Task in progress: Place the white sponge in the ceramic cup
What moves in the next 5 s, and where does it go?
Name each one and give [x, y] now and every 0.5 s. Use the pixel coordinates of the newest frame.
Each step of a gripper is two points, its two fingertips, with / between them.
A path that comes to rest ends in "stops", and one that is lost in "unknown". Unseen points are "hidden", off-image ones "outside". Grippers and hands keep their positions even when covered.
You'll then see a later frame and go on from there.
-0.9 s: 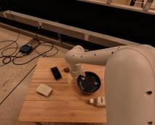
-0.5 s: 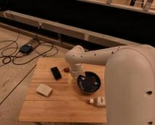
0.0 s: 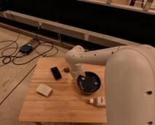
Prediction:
robot's right gripper: [70, 85]/[83, 76] [70, 85]/[83, 76] [70, 85]/[83, 76] [70, 85]/[83, 76] [57, 90]/[69, 78] [43, 95]/[55, 82] [38, 98]/[48, 84] [37, 97]/[46, 83] [38, 97]/[47, 84] [37, 98]/[46, 84] [39, 95]/[45, 87]

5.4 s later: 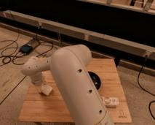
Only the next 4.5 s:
white sponge: [45, 89] [47, 83] [52, 73] [58, 64] [65, 58] [69, 56] [71, 55] [72, 56] [72, 58] [72, 58]
robot's right gripper: [42, 90]/[43, 89] [43, 84]/[43, 84] [47, 74]/[47, 73] [53, 63]/[53, 63] [59, 56]/[60, 55] [64, 51]/[65, 51] [67, 50]/[68, 49] [65, 55]/[71, 50] [64, 57]/[73, 50] [63, 57]/[73, 49]

